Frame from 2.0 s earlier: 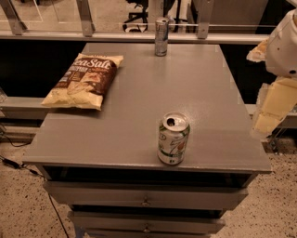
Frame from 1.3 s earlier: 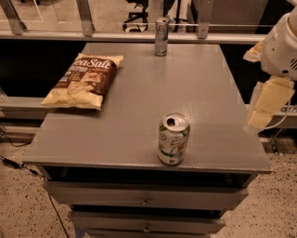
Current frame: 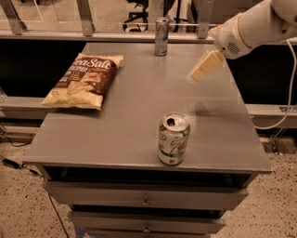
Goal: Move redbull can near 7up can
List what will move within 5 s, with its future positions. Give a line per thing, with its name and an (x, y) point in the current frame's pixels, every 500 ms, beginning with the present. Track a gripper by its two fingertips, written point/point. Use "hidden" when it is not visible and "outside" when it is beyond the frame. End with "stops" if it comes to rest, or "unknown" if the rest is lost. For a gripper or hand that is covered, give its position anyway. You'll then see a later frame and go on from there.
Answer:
robot gripper: (190, 80)/(209, 33) (186, 77)/(206, 33) (178, 69)/(199, 32) (168, 52)/(189, 26) (161, 43)/(181, 23) (157, 45)/(172, 23) (154, 46)/(167, 25) (151, 43)/(164, 25) (152, 40)/(162, 27) (152, 36)/(161, 28) (154, 34)/(161, 29)

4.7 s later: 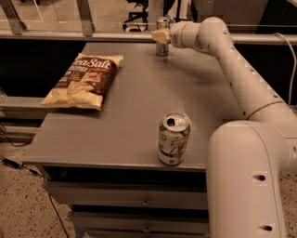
slim silver Red Bull can: (162, 36) (165, 36) (170, 35) (177, 33) (175, 35) (178, 42) (187, 53) (200, 67) (211, 81) (210, 82) (202, 89)
robot gripper: (152, 35)/(160, 29) (155, 34)/(162, 28) (160, 33)/(167, 27) (167, 32)/(173, 26) (164, 33)/(170, 27) (167, 42)/(172, 34) (177, 53)/(181, 43) (190, 67)/(193, 55) (199, 82)/(203, 69) (198, 82)/(202, 69) (190, 90)/(192, 77)

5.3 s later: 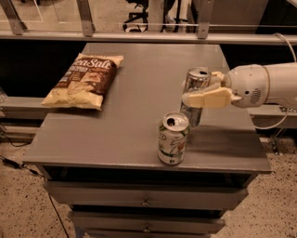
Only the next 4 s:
slim silver Red Bull can: (194, 97) (193, 107) (199, 113) (204, 119) (201, 126) (200, 132) (200, 137) stops
robot gripper: (183, 99)/(184, 86) (181, 112)/(180, 95) (188, 119)/(186, 101) (194, 125)/(190, 106) (194, 134)/(187, 111) (200, 146)/(186, 109) (215, 163)/(188, 98) (216, 162)/(189, 96) (217, 161)/(191, 95)

